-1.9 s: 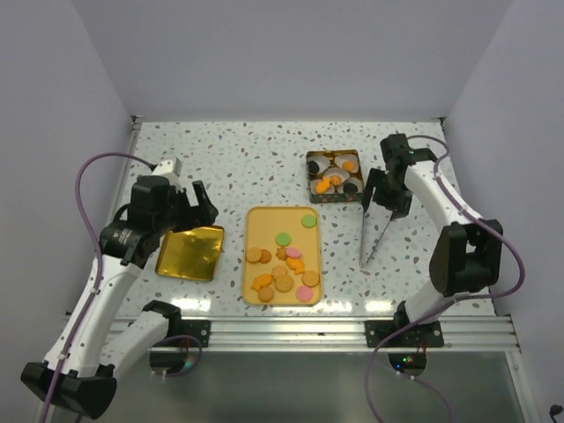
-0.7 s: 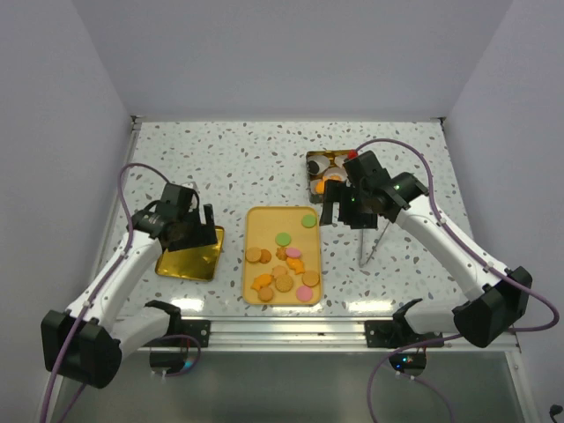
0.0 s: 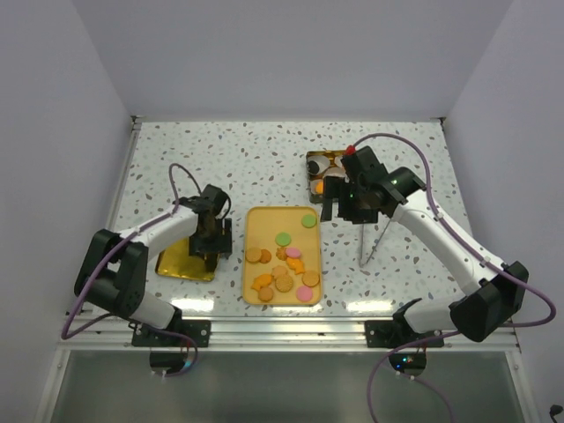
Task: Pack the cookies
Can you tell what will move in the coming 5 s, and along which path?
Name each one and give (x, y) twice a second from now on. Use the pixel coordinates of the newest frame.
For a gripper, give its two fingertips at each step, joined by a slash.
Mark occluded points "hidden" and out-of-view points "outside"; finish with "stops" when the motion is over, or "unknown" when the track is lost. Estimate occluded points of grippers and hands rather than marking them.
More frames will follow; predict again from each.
green Christmas tin lid with gold underside: (190, 253) (187, 257) (211, 191) (240, 143) (254, 145) (256, 144) (259, 141) (266, 140) (290, 144) (322, 149) (340, 155)
robot's left gripper: (204, 258)/(227, 256) (217, 256)/(218, 256) (224, 171)/(224, 171) (244, 147)/(244, 147) (242, 149)/(242, 149) (236, 152)/(236, 152) (234, 148)/(234, 148) (236, 148)/(233, 147) (244, 160)/(244, 156) (242, 159)/(247, 149) (251, 162)/(260, 151)
robot's right gripper: (323, 218)/(352, 220) (328, 222)/(358, 223) (310, 198)/(338, 202) (285, 150)/(298, 162) (282, 132)/(286, 146) (282, 134)/(278, 147) (281, 143)/(278, 149) (288, 135)/(287, 139) (290, 143)/(290, 145) (334, 142)/(335, 144) (349, 146)/(350, 148)

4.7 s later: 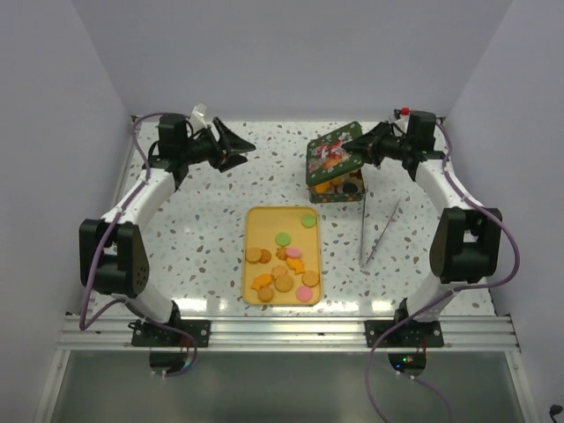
green Christmas tin lid with gold underside: (335, 154) (345, 156) (335, 160) (309, 162) (297, 165) (300, 167) (303, 169) (302, 169) (301, 171) (300, 178) (301, 177)
square green cookie tin: (335, 176) (335, 176) (328, 177) (309, 178) (300, 178) stops
robot's left gripper: (247, 159)/(254, 147) (257, 166)/(266, 156) (260, 178)/(267, 168) (260, 176)/(267, 166) (256, 177)/(263, 166) (272, 179)/(281, 170) (271, 186)/(280, 178) (274, 179)/(283, 171) (272, 180)/(281, 173) (272, 188)/(281, 181) (273, 179)/(282, 172)
robot's right gripper: (343, 147)/(344, 149) (350, 149)/(351, 151) (334, 154)/(335, 156) (304, 157)/(306, 158) (303, 154)/(304, 156) (307, 160)/(307, 161) (310, 164)/(311, 166) (311, 161)/(311, 163) (311, 169)/(311, 171) (310, 172)/(315, 182) (314, 175)/(321, 183)

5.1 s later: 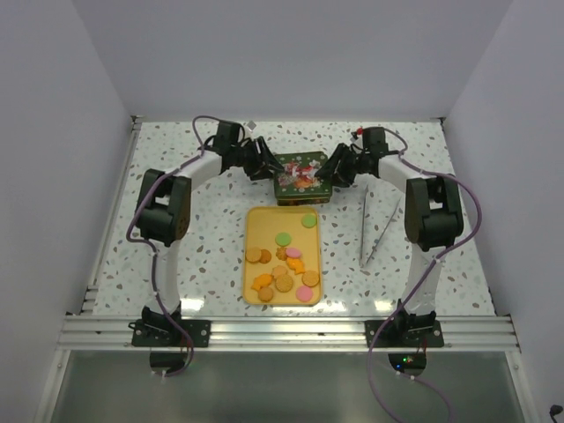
robot's left gripper: (274, 176)/(283, 169) (274, 173)/(283, 166) (274, 175)/(284, 168) (275, 175)/(284, 168) (278, 169)/(287, 162) (278, 170)/(287, 163) (278, 170)/(287, 163) (278, 170)/(286, 163) (277, 170)/(285, 163) (274, 169)/(283, 161) (275, 162)/(285, 154)
robot's right gripper: (317, 175)/(324, 183) (319, 169)/(329, 176) (323, 173)/(336, 180) (321, 171)/(333, 178) (321, 163)/(331, 170) (330, 161)/(344, 168) (329, 175)/(341, 178) (308, 205)/(317, 206) (305, 206)/(314, 207) (305, 205)/(314, 206) (304, 202)/(312, 203)

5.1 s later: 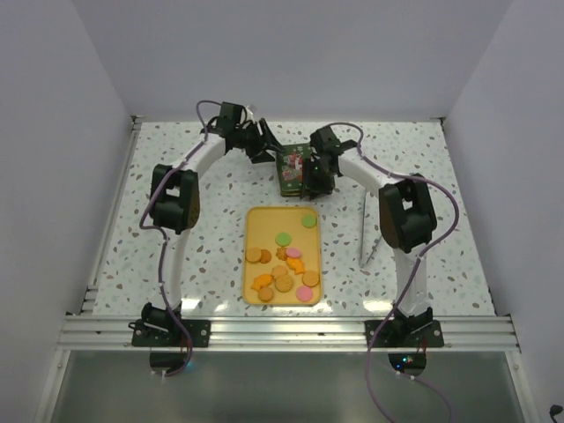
green Christmas tin lid with gold underside: (304, 168) (305, 162) (304, 160) (304, 157) stops
square green cookie tin: (305, 170) (305, 163) (304, 162) stops
robot's left gripper: (274, 159)/(284, 151) (273, 158)/(283, 149) (279, 137)/(280, 136) (288, 137)/(288, 137) (276, 127)/(281, 122) (250, 106)/(260, 94) (223, 120)/(238, 108) (185, 154)/(209, 144) (145, 210)/(175, 199) (151, 210)/(181, 204) (161, 199)/(191, 198)
robot's right gripper: (302, 197)/(310, 198) (297, 187)/(305, 188) (296, 186)/(304, 187) (297, 190)/(304, 191) (297, 188)/(304, 189) (296, 182)/(304, 183) (304, 162)/(321, 162) (328, 175)/(355, 173) (335, 169)/(366, 164) (338, 174)/(368, 170) (340, 178)/(371, 175)

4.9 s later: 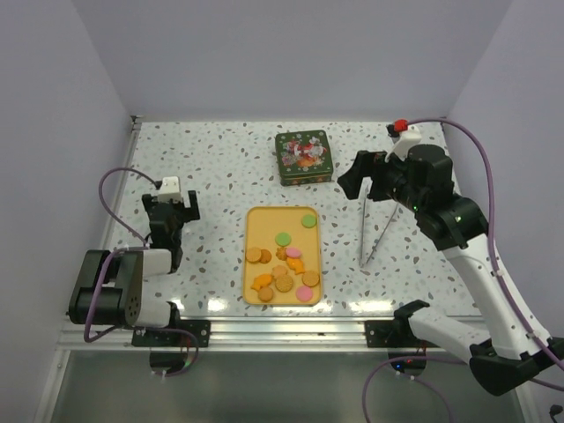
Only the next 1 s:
robot's left gripper: (161, 200)/(190, 198) (162, 198)/(192, 197) (170, 206)/(200, 206)
robot's right gripper: (340, 178)/(371, 175) (335, 178)/(366, 175) (327, 179)/(357, 176)

